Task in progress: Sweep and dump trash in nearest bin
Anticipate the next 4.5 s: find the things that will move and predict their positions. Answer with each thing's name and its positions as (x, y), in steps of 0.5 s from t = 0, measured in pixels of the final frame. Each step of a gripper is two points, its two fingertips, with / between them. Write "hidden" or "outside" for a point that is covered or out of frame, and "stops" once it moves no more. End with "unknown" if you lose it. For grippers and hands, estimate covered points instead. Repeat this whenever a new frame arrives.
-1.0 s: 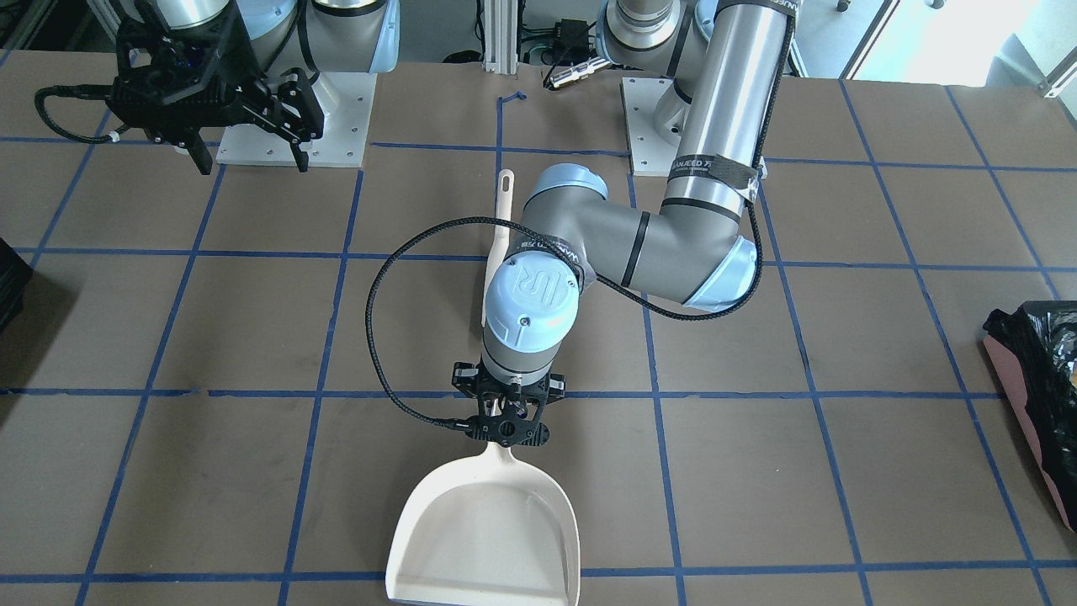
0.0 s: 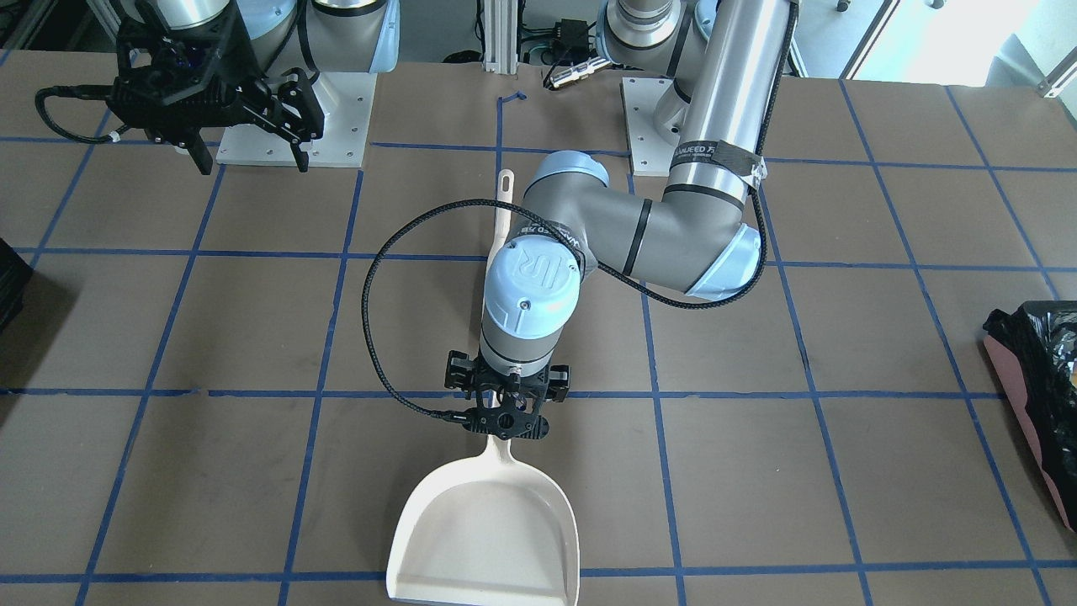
robot's left gripper: (528, 400)/(472, 393) (537, 396)/(469, 386) (566, 389)/(494, 382) (644, 383)/(567, 384) (730, 337)/(649, 346) (776, 251)/(692, 263) (784, 213)/(701, 220) (802, 211)/(718, 216) stops

